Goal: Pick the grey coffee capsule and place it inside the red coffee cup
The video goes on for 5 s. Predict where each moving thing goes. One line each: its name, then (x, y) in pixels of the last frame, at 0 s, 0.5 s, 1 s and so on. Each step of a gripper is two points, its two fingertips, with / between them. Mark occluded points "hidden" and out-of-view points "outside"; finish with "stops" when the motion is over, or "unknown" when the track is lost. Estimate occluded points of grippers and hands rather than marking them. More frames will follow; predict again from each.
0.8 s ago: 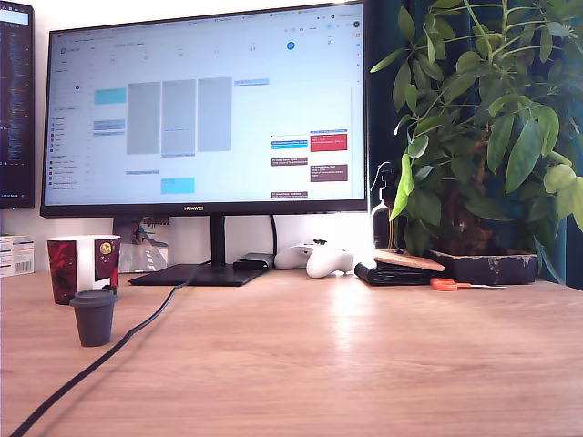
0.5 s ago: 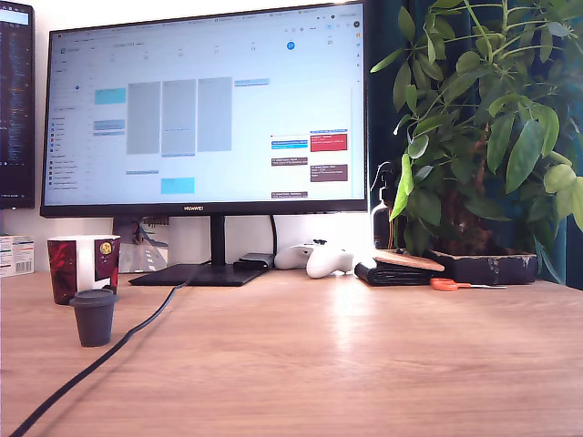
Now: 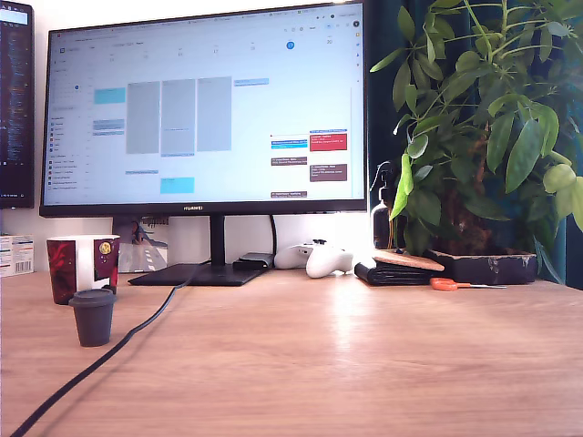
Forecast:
grey coffee capsule: (94, 318) (94, 318) (94, 318) (94, 318) (110, 278) (126, 237) (117, 219) (92, 215) (75, 216) (72, 221) hidden
gripper: outside outside (16, 267)/(49, 256) (52, 309)/(107, 301) (81, 330)/(119, 324) (111, 283)/(128, 280) (100, 181)/(116, 179) (93, 201)/(108, 199) (71, 217)/(88, 215) (63, 220)/(96, 216) (46, 126)/(74, 122)

